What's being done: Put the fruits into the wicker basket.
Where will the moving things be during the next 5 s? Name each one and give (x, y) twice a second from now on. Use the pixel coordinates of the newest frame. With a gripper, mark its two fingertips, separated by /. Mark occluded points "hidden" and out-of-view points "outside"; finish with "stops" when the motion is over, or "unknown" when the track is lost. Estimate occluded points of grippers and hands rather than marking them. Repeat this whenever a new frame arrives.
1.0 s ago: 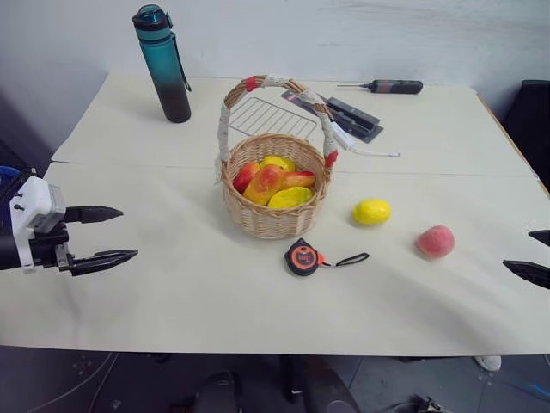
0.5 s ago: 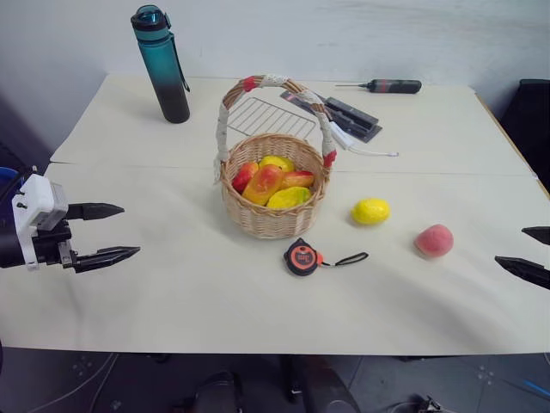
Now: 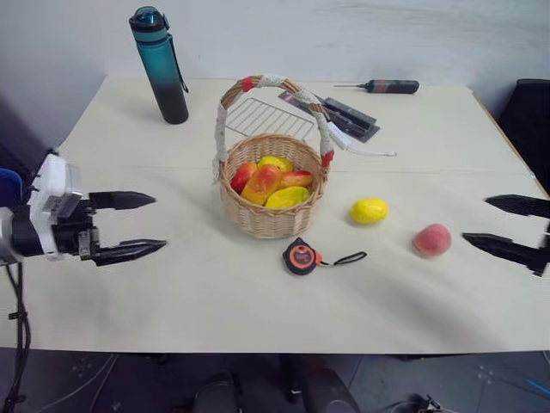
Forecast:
black and orange tape measure: (302, 257) (302, 257) (299, 256) (311, 251) (401, 242) (468, 248) (481, 247) stops
yellow lemon: (370, 211) (370, 211) (370, 211) (370, 211) (370, 211) (370, 211) (370, 211) (370, 210) (362, 207) (334, 200) (264, 194)
left gripper: (156, 200)/(167, 243) (229, 230)/(224, 286) (241, 222)/(237, 279) (250, 218)/(246, 273) (265, 209)/(262, 265) (277, 201)/(274, 259) (264, 200)/(264, 257) (260, 192)/(262, 250) (254, 188)/(258, 244) (216, 179)/(229, 230) (192, 167)/(211, 217)
right gripper: (484, 200)/(462, 235) (323, 238)/(310, 274) (304, 248)/(290, 273) (318, 244)/(301, 268) (405, 233)/(389, 256) (470, 236)/(454, 254) (492, 191)/(464, 223) (382, 190)/(381, 230) (366, 191)/(360, 222) (341, 185)/(333, 216) (289, 157)/(266, 191)

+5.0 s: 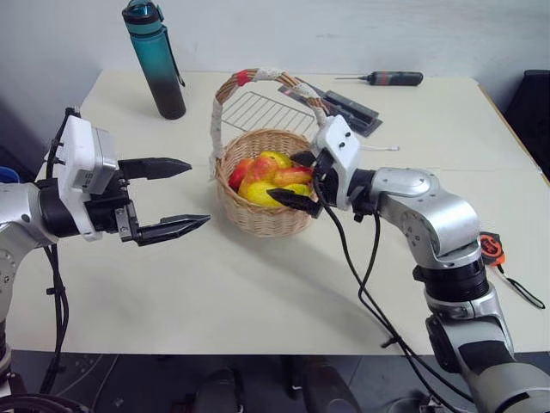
yellow lemon: (264, 194) (273, 199) (263, 198) (260, 198) (260, 198) (260, 198) (260, 198) (258, 198) (249, 196) (296, 189) (389, 186)
pink peach: hidden (434, 240) (434, 240) (434, 239) (408, 222) (308, 164) (289, 173) (279, 177) (274, 181) (330, 182) (427, 183)
wicker basket: (274, 168) (274, 168) (274, 168) (274, 168) (274, 168) (274, 168) (274, 168) (270, 165) (264, 161) (325, 156) (426, 157)
left gripper: (192, 167)/(211, 217) (225, 169)/(232, 223) (251, 194)/(252, 251) (263, 200)/(265, 260) (250, 191)/(255, 248) (215, 180)/(229, 231) (214, 170)/(229, 220) (221, 161)/(236, 213) (225, 158)/(242, 208) (228, 157)/(244, 207) (235, 154)/(248, 205)
right gripper: (289, 157)/(266, 191) (474, 247)/(452, 276) (498, 229)/(471, 257) (452, 227)/(429, 241) (411, 215)/(388, 230) (314, 162)/(291, 179) (312, 165)/(289, 188) (320, 157)/(299, 175) (321, 145)/(304, 152) (384, 144)/(369, 150) (497, 151)/(474, 161)

